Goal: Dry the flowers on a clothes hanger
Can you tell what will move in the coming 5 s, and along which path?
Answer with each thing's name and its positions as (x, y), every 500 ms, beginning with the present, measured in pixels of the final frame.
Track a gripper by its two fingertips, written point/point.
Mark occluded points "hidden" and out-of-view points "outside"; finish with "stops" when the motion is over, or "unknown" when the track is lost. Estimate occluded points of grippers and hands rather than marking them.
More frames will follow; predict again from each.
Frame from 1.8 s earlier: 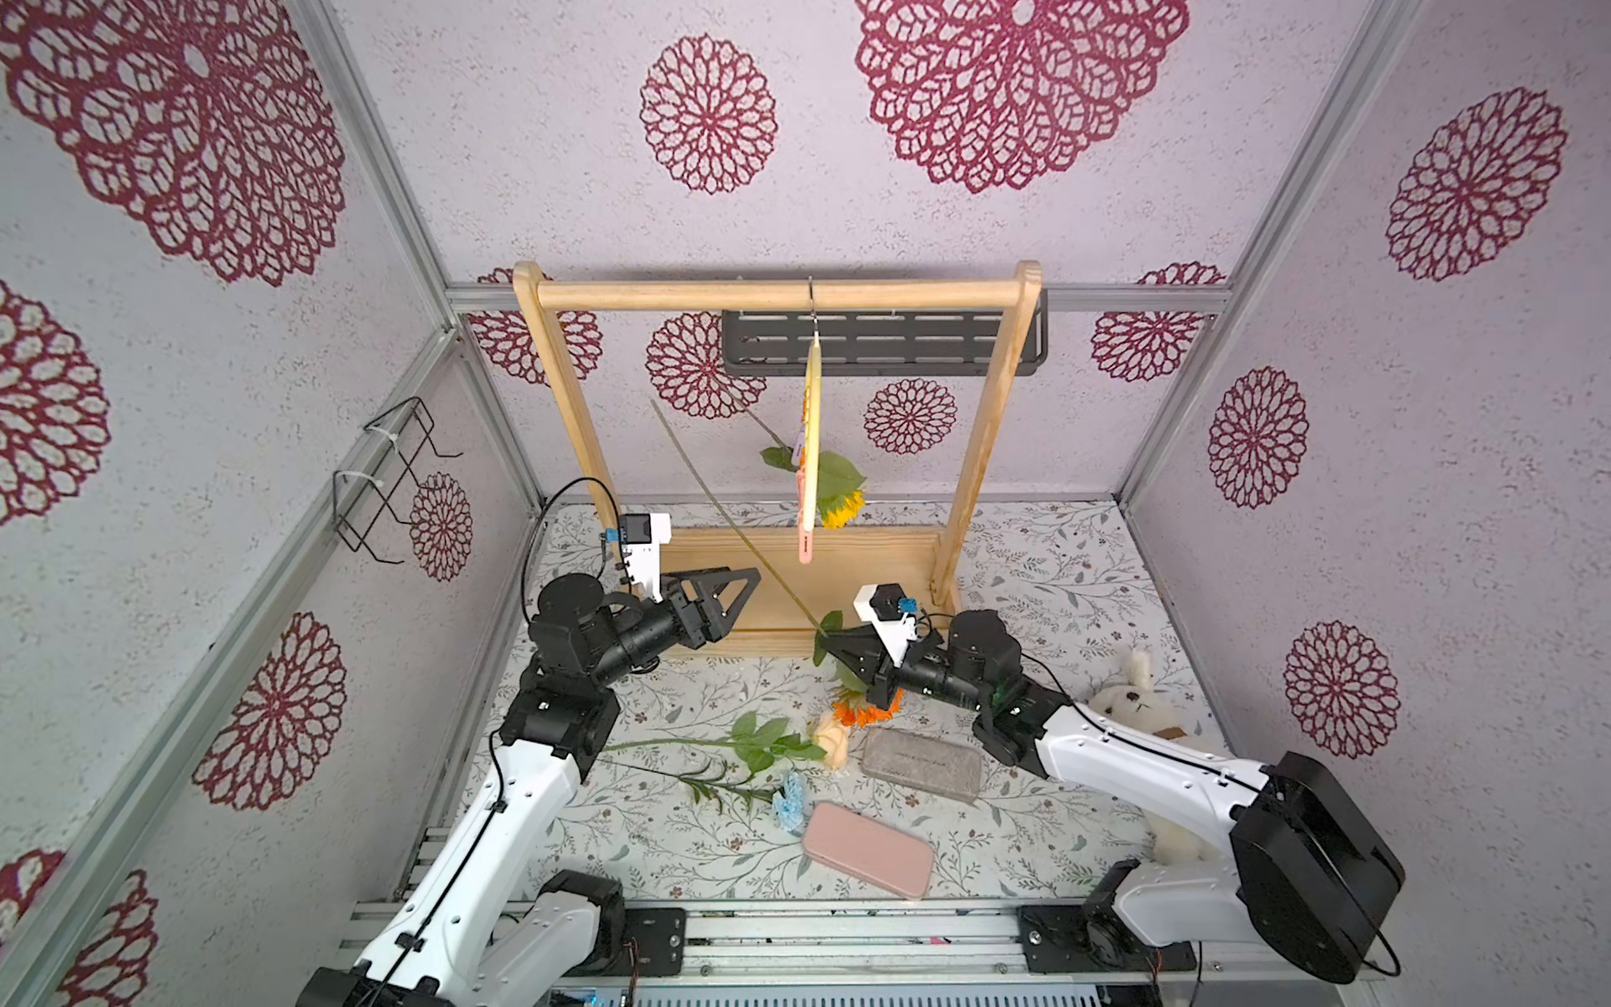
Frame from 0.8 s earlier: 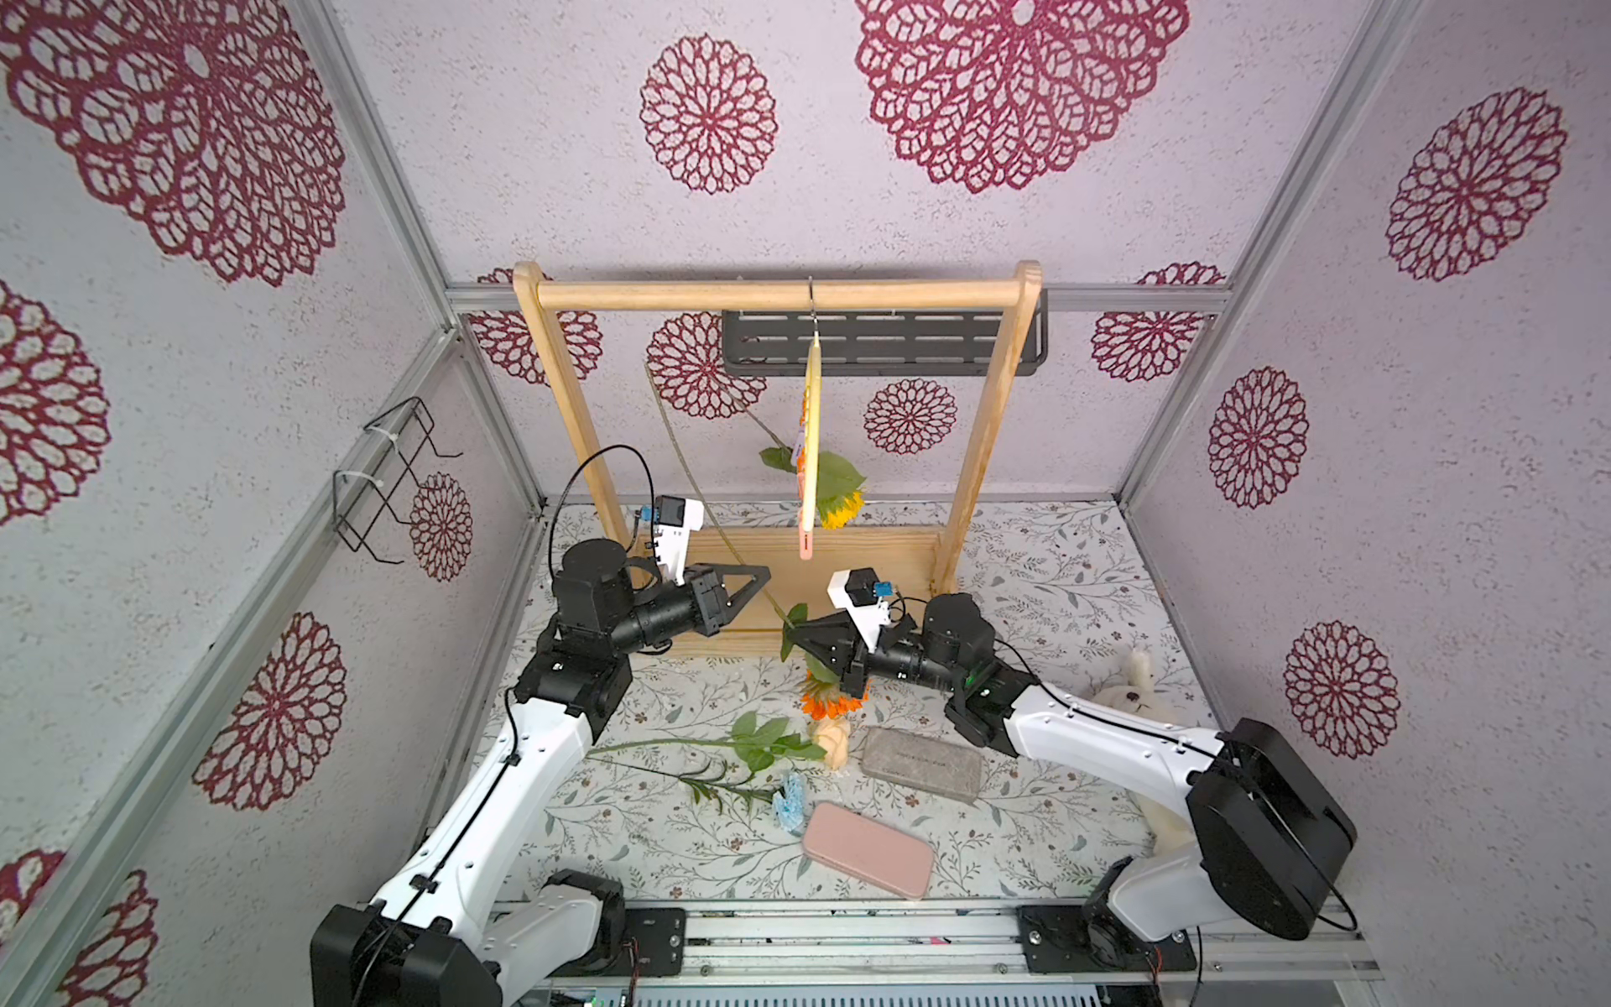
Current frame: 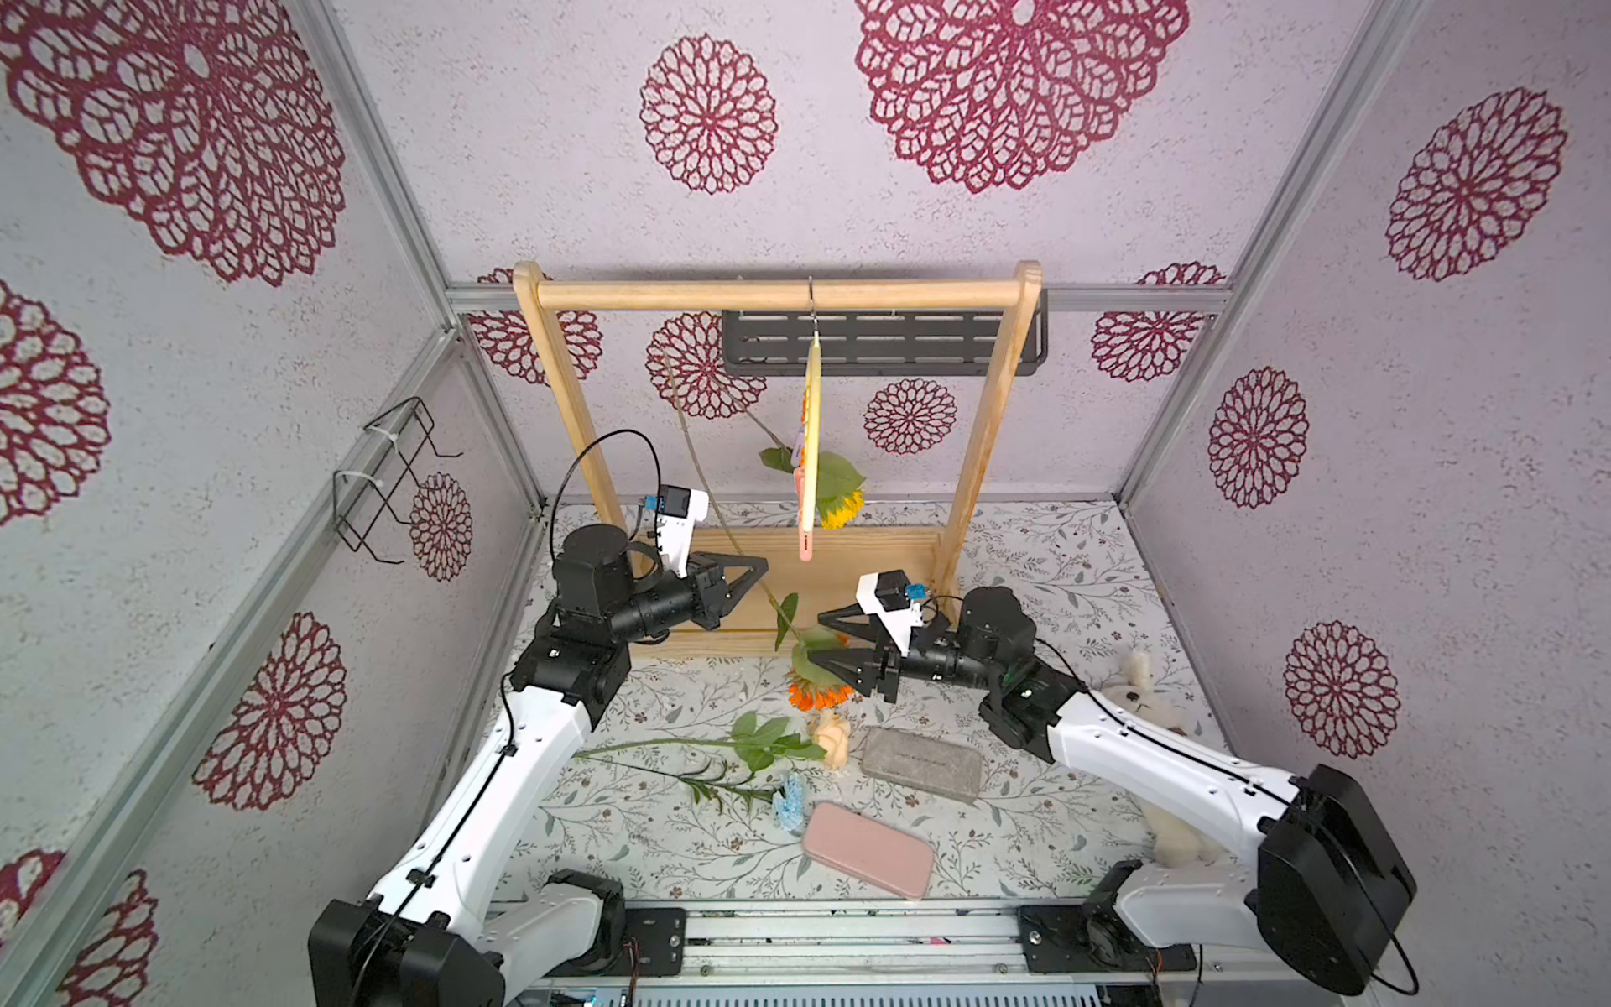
orange flower: (785, 622) (785, 573) (805, 538) (823, 526) (822, 525) (816, 526) (810, 536) stops
robot's left gripper: (764, 565)/(765, 565) (758, 528)/(760, 528) (763, 479)/(764, 478) (777, 476)/(778, 475) (780, 472)/(781, 472) (768, 470)/(768, 470) (766, 480)/(767, 480) stops
robot's right gripper: (809, 655)/(818, 620) (843, 547)/(861, 517) (822, 478)/(843, 457) (800, 457)/(817, 440) (791, 467)/(803, 452) (792, 469)/(803, 456) (805, 470)/(819, 458) (821, 475)/(836, 463) (824, 494)/(843, 473) (815, 472)/(829, 446) (805, 475)/(815, 457)

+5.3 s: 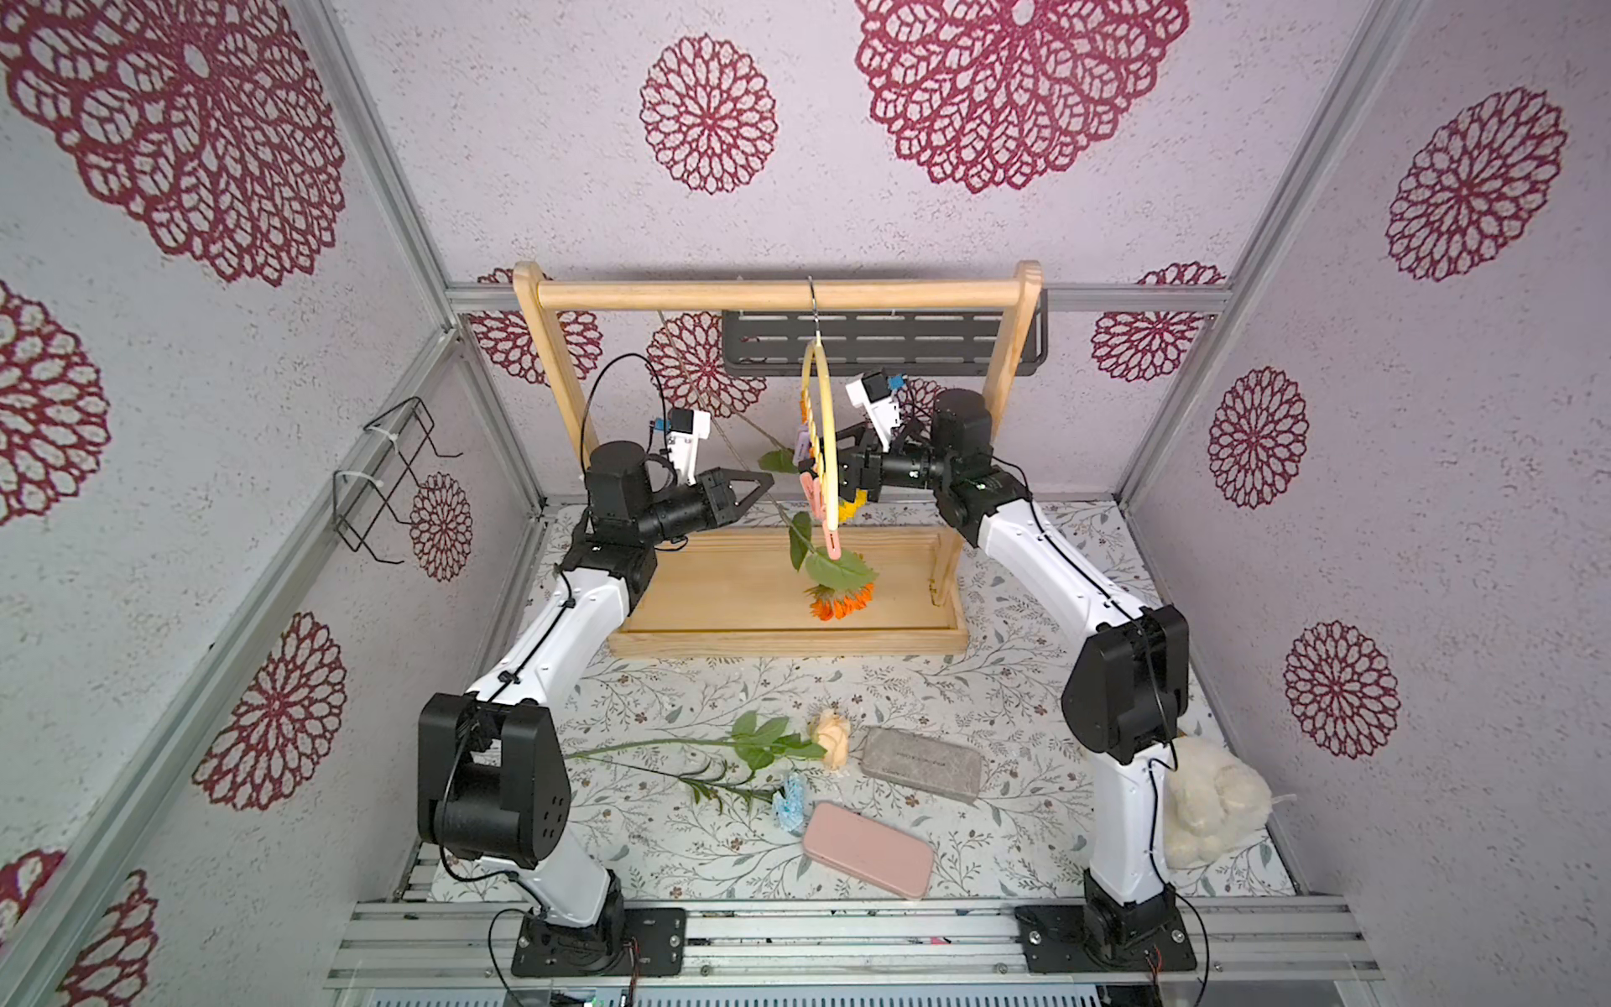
robot's right gripper: (801, 465)/(811, 446) (792, 465)/(796, 456) (791, 467)/(793, 459) stops

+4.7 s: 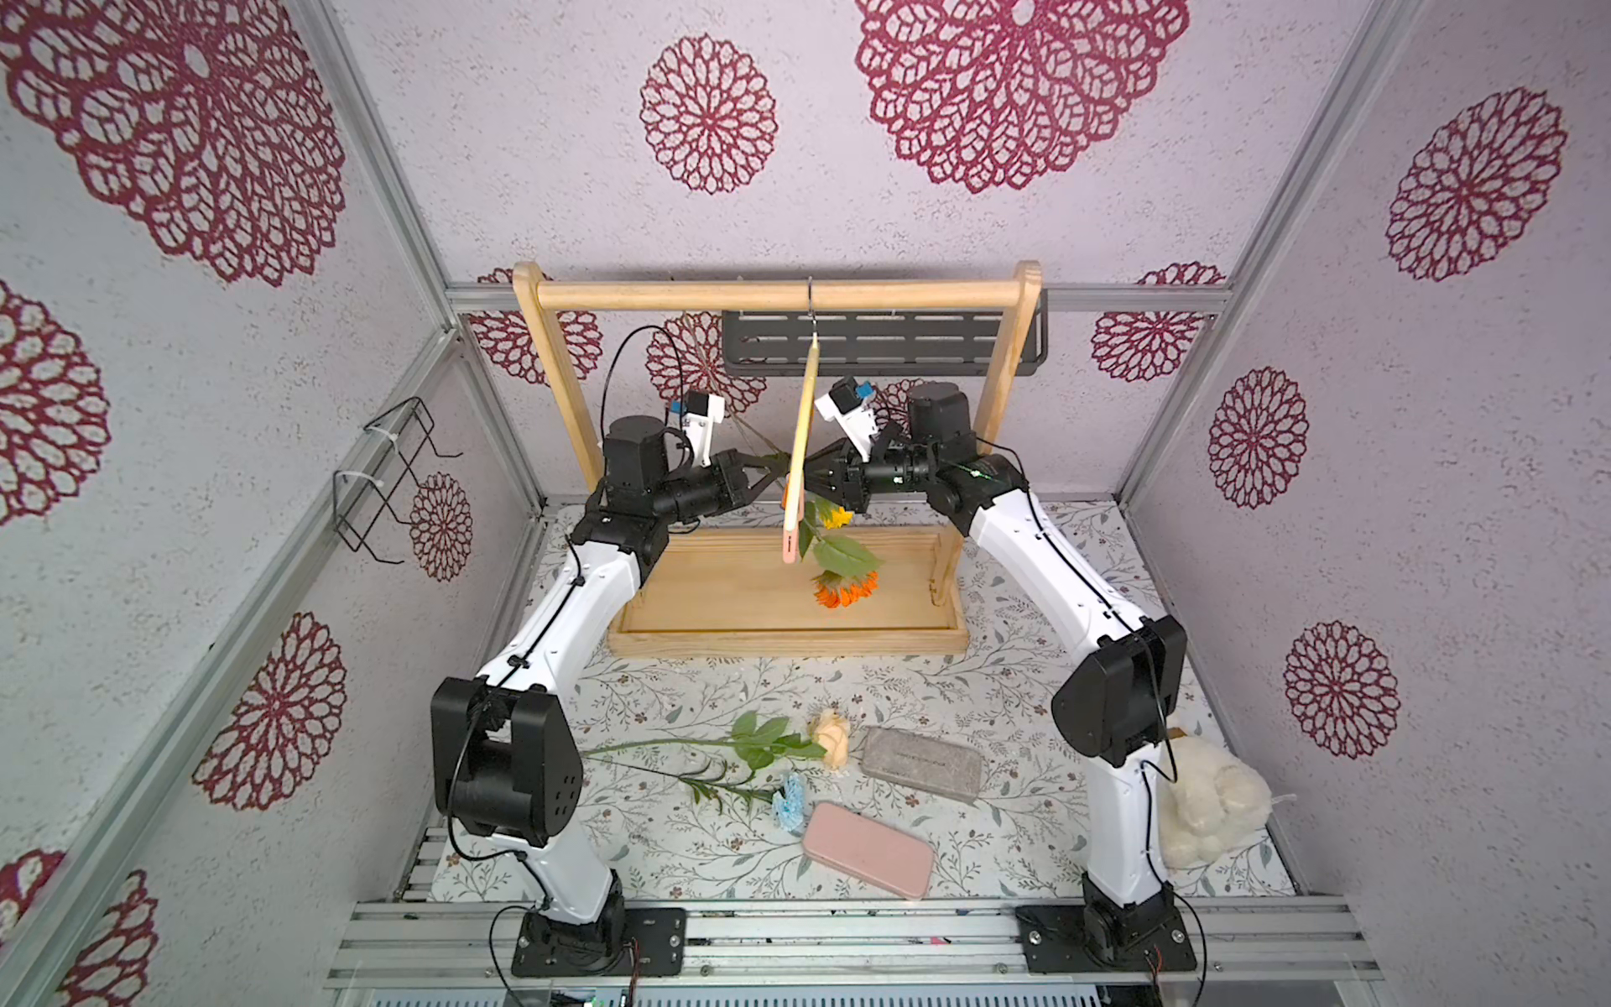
robot's left gripper: (779, 467)/(779, 467) (778, 466)/(779, 466) (777, 466)/(780, 464) (769, 464)/(780, 457) (752, 467)/(770, 456) (739, 487)/(760, 473) (682, 565)/(710, 543) (635, 699)/(658, 654) (654, 737)/(666, 700) (665, 745)/(675, 716) (673, 743)/(673, 741)
robot's right gripper: (787, 478)/(790, 473) (786, 485)/(792, 473) (784, 494)/(794, 478) (788, 518)/(801, 502) (813, 522)/(828, 502) (855, 560)/(875, 536) (852, 697)/(864, 650) (811, 767)/(814, 717) (784, 763)/(786, 717) (790, 761)/(793, 714) (797, 768)/(798, 720)

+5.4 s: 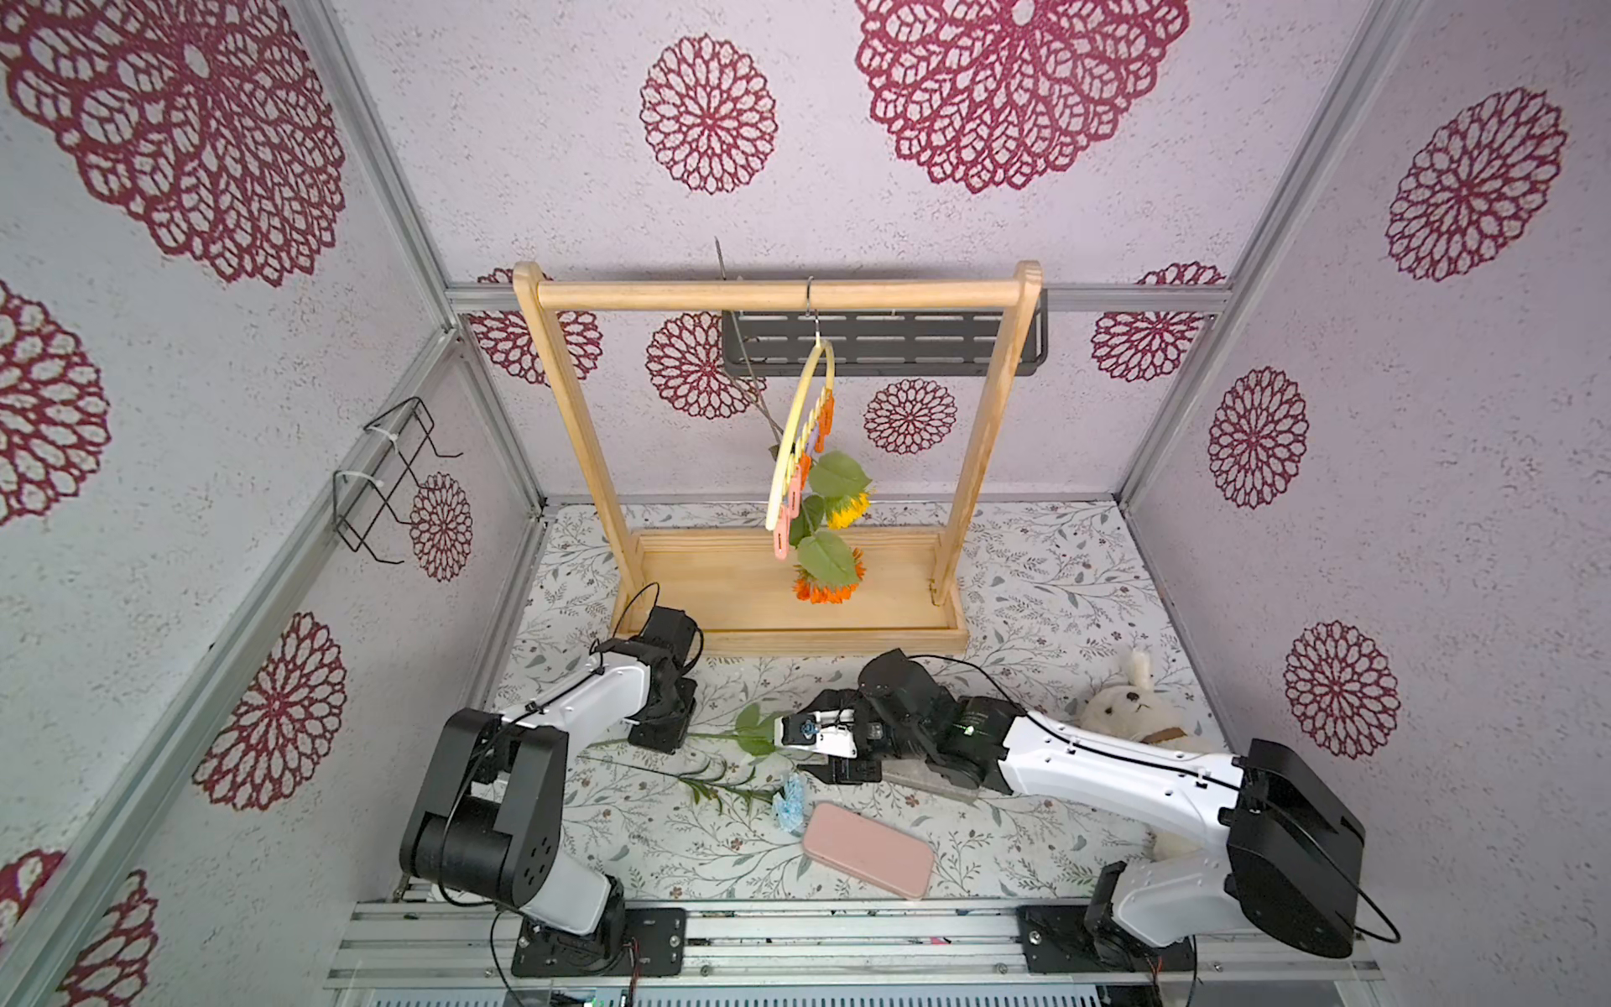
cream rose: (750, 735) (749, 731) (747, 718) (745, 693) (748, 660) (756, 660) (762, 669) (769, 686) (777, 692) (781, 680) (790, 670)
robot's left gripper: (674, 739)/(678, 727) (673, 742)/(681, 716) (685, 730)/(686, 729) (673, 681)/(674, 679) (675, 603)/(676, 602) (706, 604)/(707, 602) (716, 617)/(717, 616) (735, 609)/(736, 609) (748, 615)/(750, 615) (751, 613)/(756, 614) (747, 614)/(774, 626)
robot's right gripper: (800, 768)/(800, 719) (804, 773)/(803, 724) (805, 773)/(803, 724) (780, 750)/(785, 692) (771, 727)/(778, 687) (756, 703)/(762, 679) (755, 691)/(767, 652) (759, 684)/(770, 650) (761, 665)/(763, 658) (762, 662)/(764, 658) (772, 657)/(774, 654)

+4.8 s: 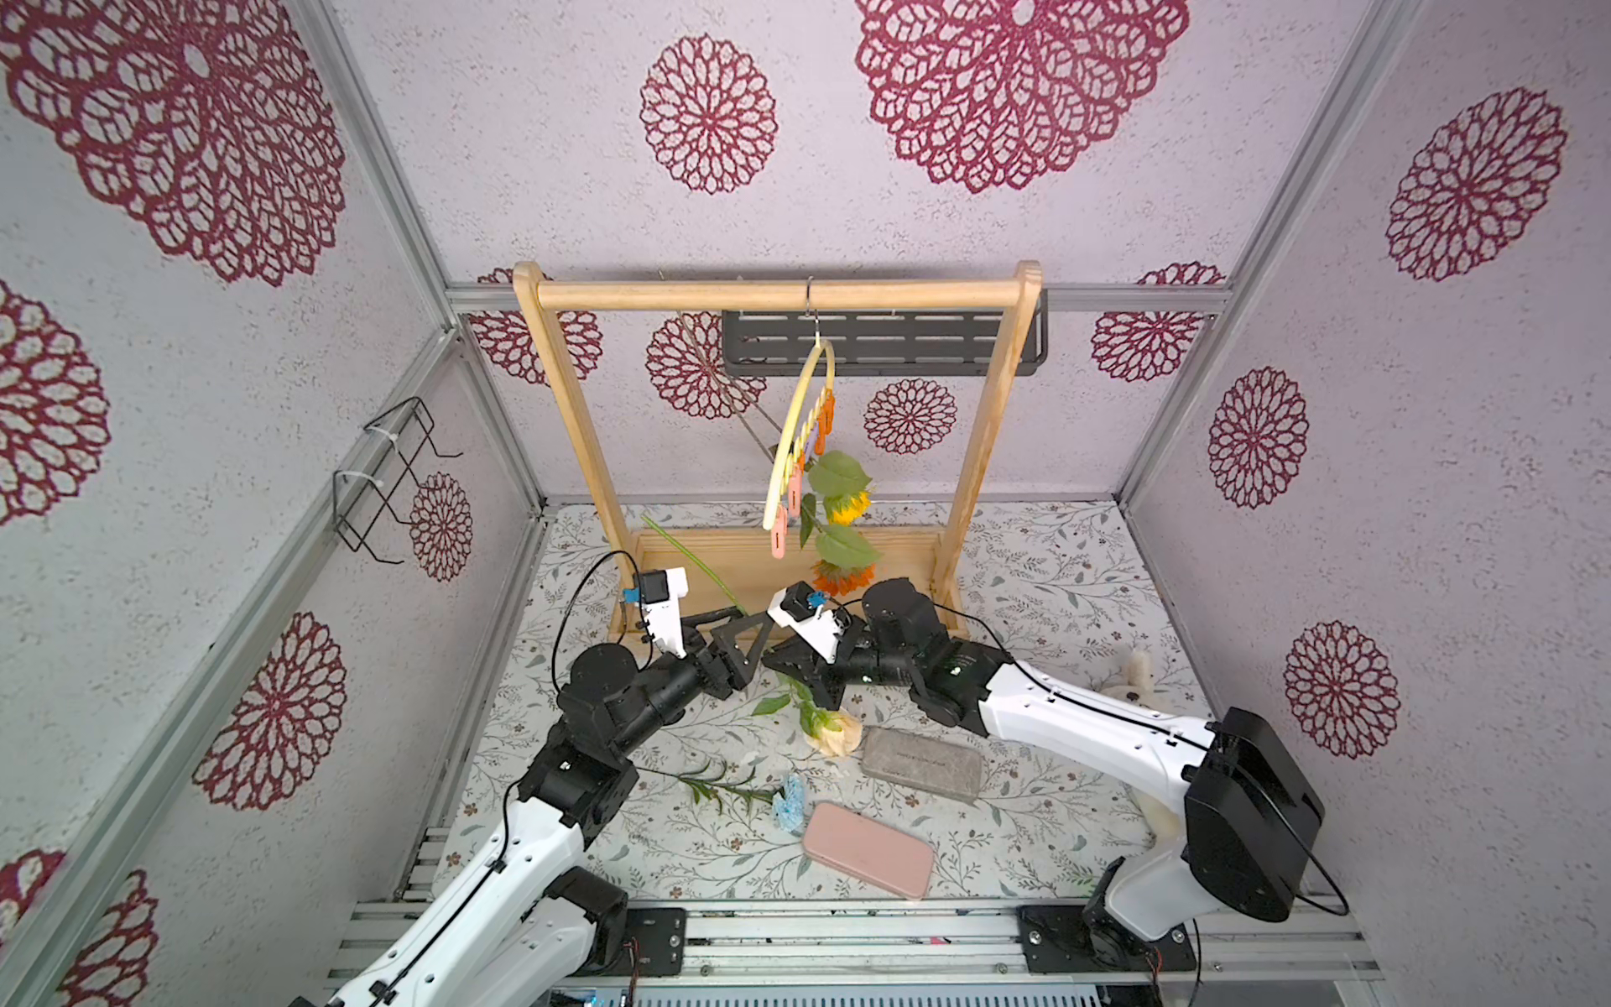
cream rose: (783, 670) (801, 670) (809, 672) (810, 672) (808, 671) (793, 661) (773, 627) (771, 559) (784, 563) stops
robot's left gripper: (743, 611)/(772, 618) (768, 614)/(800, 647) (803, 640)/(806, 645) (798, 637)/(805, 649) (804, 643)/(805, 645) (770, 619)/(771, 620) (739, 585)/(740, 585) (741, 508)/(742, 508) (754, 511)/(755, 510) stops
robot's right gripper: (764, 660)/(766, 657) (782, 665)/(783, 661) (793, 676)/(794, 672) (795, 675)/(795, 672) (795, 679)/(797, 670) (821, 687)/(824, 644) (831, 572)/(854, 531) (808, 507)/(833, 480) (799, 491)/(814, 473) (794, 489)/(804, 476) (789, 488)/(799, 477)

